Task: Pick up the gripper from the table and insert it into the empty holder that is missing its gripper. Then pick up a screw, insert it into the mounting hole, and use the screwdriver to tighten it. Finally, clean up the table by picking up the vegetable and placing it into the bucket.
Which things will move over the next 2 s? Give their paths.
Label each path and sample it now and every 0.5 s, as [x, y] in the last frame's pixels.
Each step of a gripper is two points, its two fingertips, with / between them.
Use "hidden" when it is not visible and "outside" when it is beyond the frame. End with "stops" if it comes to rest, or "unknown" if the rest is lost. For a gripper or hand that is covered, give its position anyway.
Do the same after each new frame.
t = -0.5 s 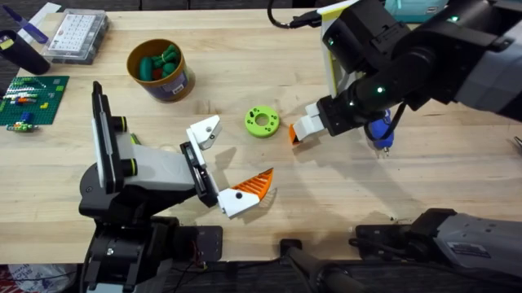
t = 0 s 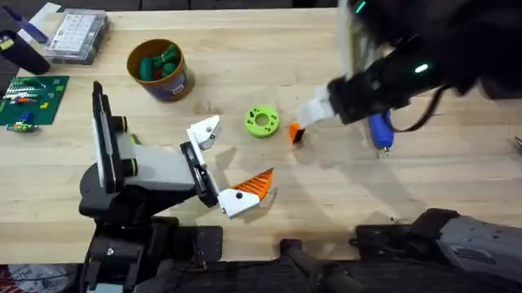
right gripper: [302, 126]/[299, 119] [284, 131]/[282, 123] [272, 137]/[270, 128] [269, 139]/[266, 131] [268, 139]/[265, 131]

